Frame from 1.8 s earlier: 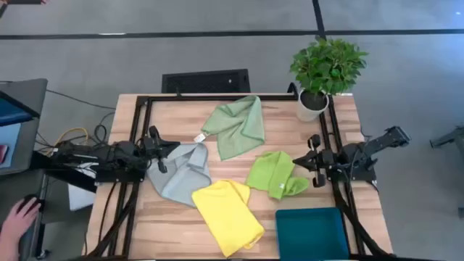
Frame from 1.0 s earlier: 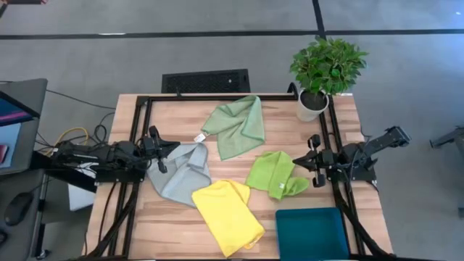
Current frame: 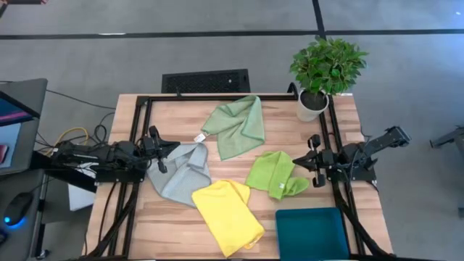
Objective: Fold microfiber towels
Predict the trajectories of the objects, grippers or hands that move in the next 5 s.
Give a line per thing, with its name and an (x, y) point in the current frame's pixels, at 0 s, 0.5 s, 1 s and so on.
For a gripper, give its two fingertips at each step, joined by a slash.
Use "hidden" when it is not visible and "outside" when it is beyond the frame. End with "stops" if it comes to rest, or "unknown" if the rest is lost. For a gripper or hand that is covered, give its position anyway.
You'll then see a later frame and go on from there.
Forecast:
robot's left gripper: (181, 144)/(181, 144) (181, 144)/(181, 144) (178, 142)/(178, 142) (173, 141)/(173, 141) (185, 138)/(185, 138) (183, 142)/(183, 142) (173, 143)/(173, 143) (172, 138)/(172, 138) (171, 141)/(171, 141) (165, 142)/(169, 143) (156, 144)/(163, 147)
robot's right gripper: (293, 162)/(293, 160) (293, 162)/(293, 160) (293, 162)/(293, 160) (293, 162)/(293, 160) (293, 162)/(293, 160) (293, 162)/(293, 160) (293, 162)/(293, 160) (298, 155)/(298, 155) (297, 151)/(297, 151) (293, 152)/(293, 152) (288, 156)/(288, 156)

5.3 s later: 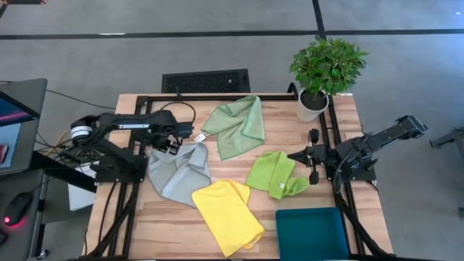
gray microfiber towel: (181, 173) (181, 173) (181, 173) (181, 173) (181, 171) (183, 169) (187, 166) (192, 165) stops
robot's left gripper: (150, 147)/(157, 150) (151, 147)/(157, 150) (149, 146)/(155, 149) (152, 148)/(152, 148) (172, 135)/(172, 135) (191, 127)/(191, 127) (198, 128)/(198, 128) (203, 133)/(203, 133) (204, 136)/(204, 136) (205, 138)/(205, 138) (210, 134)/(210, 134)
robot's right gripper: (288, 156)/(288, 156) (288, 156)/(288, 156) (288, 157)/(288, 156) (288, 156)/(288, 156) (287, 157)/(287, 155) (273, 154)/(274, 149) (254, 157)/(254, 151) (232, 154)/(233, 148) (219, 145)/(220, 140) (216, 139)/(218, 134) (218, 140)/(219, 135)

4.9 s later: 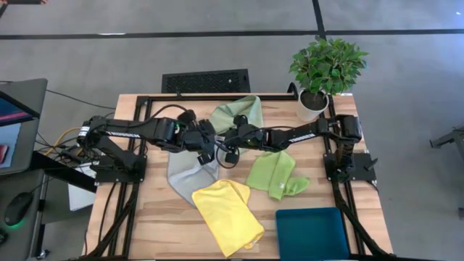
gray microfiber towel: (194, 165) (199, 165) (202, 164) (204, 163) (205, 162) (209, 159) (216, 153) (222, 148) (225, 147) (229, 147) (231, 153)
robot's left gripper: (209, 134)/(209, 134) (211, 127)/(211, 127) (207, 122)/(207, 122) (206, 119)/(206, 119) (205, 116)/(205, 116) (205, 115)/(205, 115) (197, 116)/(197, 117) (193, 116)/(193, 116) (186, 100)/(186, 100) (189, 117)/(189, 117) (188, 145)/(188, 145)
robot's right gripper: (218, 140)/(219, 134) (222, 147)/(222, 141) (224, 159)/(224, 154) (228, 163)/(229, 158) (231, 167)/(232, 163) (235, 169)/(237, 165) (240, 159)/(240, 159) (254, 131)/(254, 131) (269, 100)/(269, 100) (270, 115)/(270, 115) (272, 141)/(272, 141)

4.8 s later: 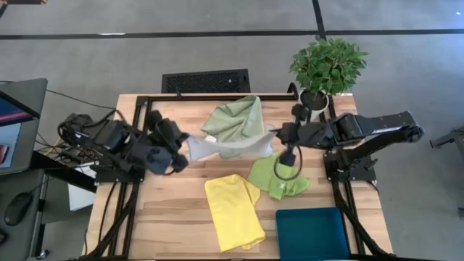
gray microfiber towel: (231, 146) (232, 162) (233, 178) (234, 194) (229, 177) (226, 173) (225, 176) (225, 178) (226, 181) stops
robot's left gripper: (190, 135)/(190, 135) (186, 155)/(186, 155) (187, 181)/(187, 181) (189, 174)/(189, 174) (182, 155)/(182, 155) (180, 153)/(180, 153) (181, 169)/(181, 169) (185, 186)/(185, 186) (187, 190)/(187, 190) (188, 187)/(190, 190) (183, 184)/(188, 189)
robot's right gripper: (270, 133)/(270, 133) (275, 144)/(275, 144) (280, 162)/(280, 162) (275, 163)/(275, 163) (261, 141)/(262, 140) (254, 135)/(254, 134) (257, 152)/(257, 152) (263, 166)/(263, 166) (264, 170)/(264, 170) (264, 172)/(263, 167) (263, 173)/(262, 163)

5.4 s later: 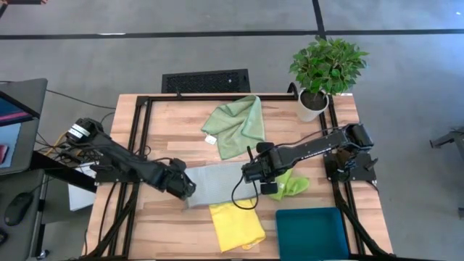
gray microfiber towel: (226, 183) (226, 183) (226, 183) (226, 183) (227, 183) (228, 183) (236, 181) (244, 180) (250, 179) stops
robot's left gripper: (180, 180)/(186, 183) (182, 179)/(187, 182) (182, 179)/(188, 182) (183, 179)/(188, 181) (184, 180)/(189, 183) (193, 182)/(194, 183) (216, 176)/(216, 176) (239, 167)/(239, 167) (256, 165)/(256, 165) (258, 160)/(258, 160) (256, 156)/(259, 159)
robot's right gripper: (263, 173)/(262, 164) (263, 173)/(262, 164) (263, 173)/(262, 164) (263, 173)/(262, 164) (263, 173)/(262, 164) (267, 169)/(265, 161) (270, 163)/(269, 156) (274, 160)/(273, 154) stops

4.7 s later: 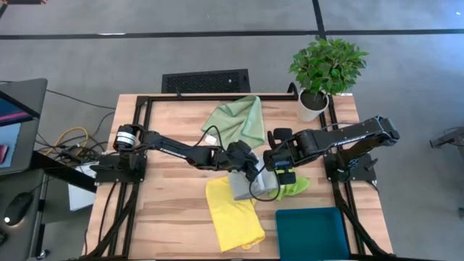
robot's left gripper: (258, 159)/(258, 160) (256, 157)/(260, 162) (239, 156)/(242, 163) (234, 168)/(237, 175) (236, 167)/(237, 173) (237, 171)/(237, 171) (253, 173)/(253, 173) (269, 182)/(269, 182) (272, 184)/(272, 185) (273, 180)/(272, 186) (266, 172)/(266, 178)
robot's right gripper: (275, 160)/(275, 154) (275, 160)/(275, 154) (272, 167)/(271, 161) (269, 175)/(267, 169) (269, 175)/(267, 169) (269, 175)/(267, 169) (272, 169)/(271, 162) (275, 161)/(274, 155) (276, 160)/(275, 154) (276, 161)/(275, 154) (281, 166)/(279, 159)

